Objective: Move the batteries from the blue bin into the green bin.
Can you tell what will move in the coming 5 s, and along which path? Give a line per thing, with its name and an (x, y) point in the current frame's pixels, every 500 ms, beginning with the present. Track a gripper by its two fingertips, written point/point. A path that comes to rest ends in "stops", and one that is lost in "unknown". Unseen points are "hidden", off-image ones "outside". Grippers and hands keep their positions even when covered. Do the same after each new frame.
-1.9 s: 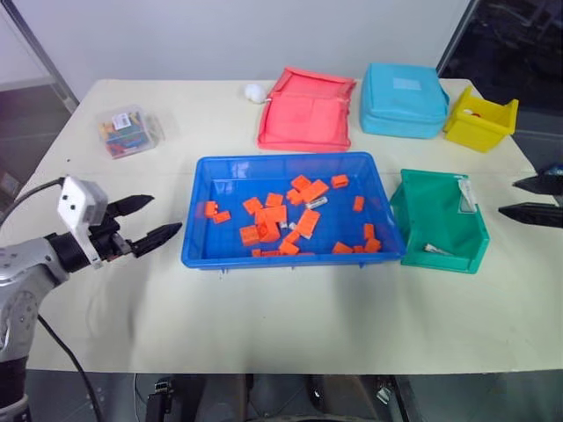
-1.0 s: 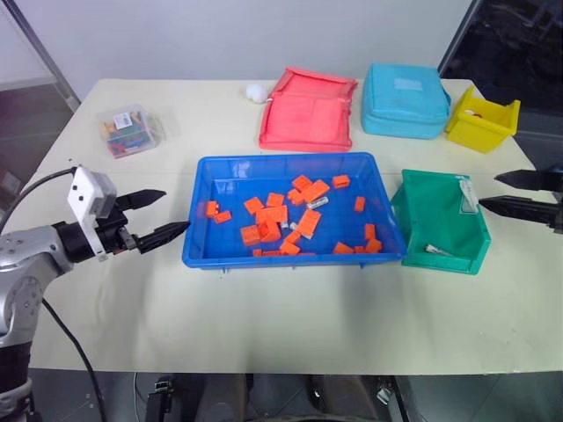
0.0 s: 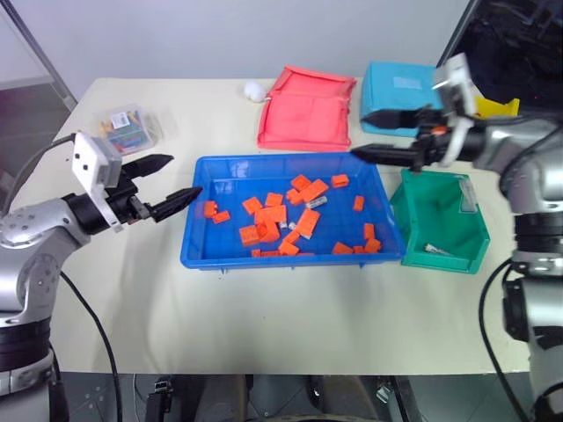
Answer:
white battery: (281, 219) (283, 219) hidden (281, 219) hidden (279, 217) (279, 217) (279, 217) (279, 217) (279, 216) (265, 218)
long orange block: (271, 215) (272, 215) (270, 215) (270, 215) (267, 209) (254, 182) (268, 185) (274, 186) stops
small orange block: (252, 206) (254, 206) (252, 206) (252, 206) (251, 203) (242, 191) (237, 189) stops
square orange block: (250, 235) (251, 235) (249, 235) (248, 235) (246, 236) (245, 236) (245, 236) (245, 236) (245, 236) (238, 236) (238, 236)
orange cube block: (268, 231) (270, 231) (267, 231) (266, 231) (263, 231) (262, 232) (261, 232) (261, 232) (261, 232) (257, 233) (257, 234)
left gripper: (174, 157)/(202, 188) (179, 164)/(210, 192) (180, 174)/(212, 201) (190, 193)/(217, 224) (188, 197)/(215, 229) (187, 195)/(215, 225) stops
right gripper: (360, 119)/(349, 151) (290, 170)/(280, 202) (281, 192)/(272, 224) (284, 198)/(276, 228) (276, 196)/(269, 219) (265, 172)/(257, 190) (270, 160)/(255, 187) (274, 172)/(262, 203) (276, 191)/(264, 220) (279, 201)/(267, 230) (278, 201)/(267, 225)

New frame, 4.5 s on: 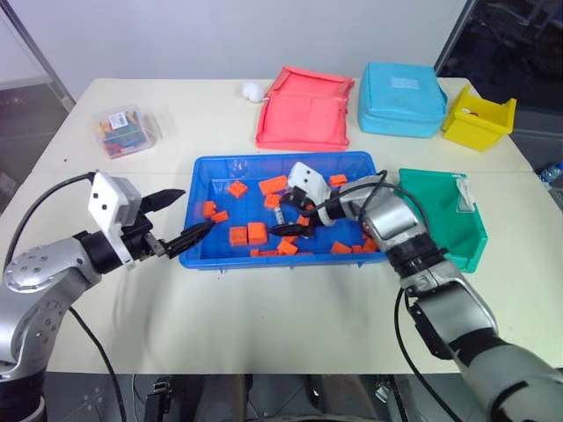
white battery: (279, 216) (265, 218) (252, 220) (239, 222) (244, 221) (246, 218) (244, 219) (253, 201) (361, 158) (416, 211) hidden
orange cube block: (257, 233) (257, 234) (257, 234) (255, 235) (258, 236) (275, 237) stops
left gripper: (186, 191)/(215, 222) (184, 192)/(214, 222) (183, 193)/(213, 223) (179, 195)/(208, 226) (145, 191)/(179, 221) (149, 191)/(184, 219) (151, 199)/(183, 228) (154, 204)/(185, 235) (208, 189)/(227, 227) (222, 184)/(239, 221) (220, 185)/(238, 222)
right gripper: (279, 201)/(267, 230) (278, 201)/(267, 225) (278, 200)/(267, 220) (262, 185)/(251, 209) (235, 196)/(222, 220) (245, 207)/(236, 227) (245, 213)/(238, 223) (252, 198)/(248, 205) (360, 155)/(355, 164) (439, 178)/(421, 195) (413, 191)/(399, 217)

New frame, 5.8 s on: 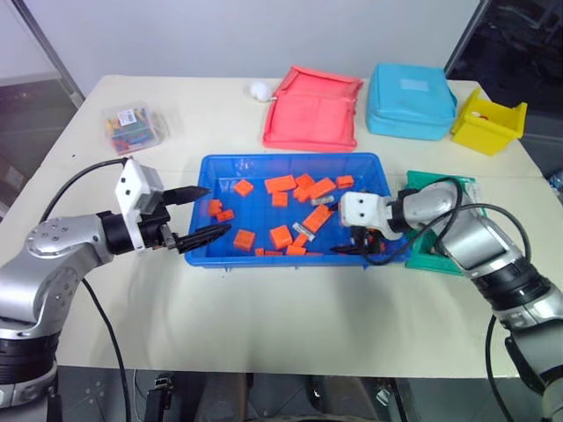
white battery: hidden hidden hidden hidden hidden (456, 239) (450, 235) (441, 230) (449, 235) hidden hidden
white battery: (304, 231) (304, 231) (302, 232) (300, 232) (323, 208) (351, 177) (401, 197) (416, 227) (429, 237) hidden hidden
white battery: (322, 200) hidden hidden hidden hidden (327, 201) (321, 201) (315, 200) (322, 200) (323, 200) (333, 186)
left gripper: (210, 191)/(231, 226) (208, 191)/(231, 225) (206, 191)/(231, 224) (204, 191)/(230, 222) (211, 189)/(234, 223) (220, 187)/(239, 225) (232, 182)/(247, 222) (235, 178)/(250, 217) (233, 174)/(253, 210) stops
right gripper: (328, 208)/(330, 249) (315, 214)/(320, 249) (304, 218)/(310, 243) (294, 222)/(299, 237) (320, 199)/(323, 213) (352, 172)/(352, 183) (402, 154)/(391, 174) (416, 120)/(391, 157) (338, 158)/(313, 182) (323, 190)/(302, 210) (332, 180)/(314, 197)

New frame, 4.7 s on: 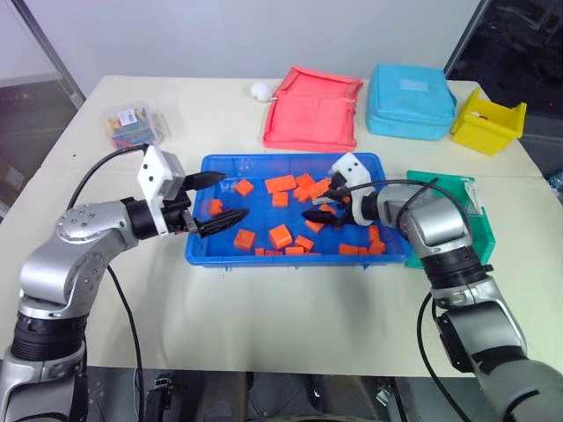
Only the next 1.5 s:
white battery: (323, 200) (340, 176) (357, 152) (400, 117)
long orange block: (320, 218) (331, 224) (342, 231) (350, 236)
left gripper: (227, 175)/(249, 211) (233, 175)/(254, 212) (238, 174)/(260, 212) (252, 166)/(271, 206)
right gripper: (322, 194)/(301, 214) (338, 171)/(323, 186) (354, 148)/(344, 158) (397, 113)/(391, 121)

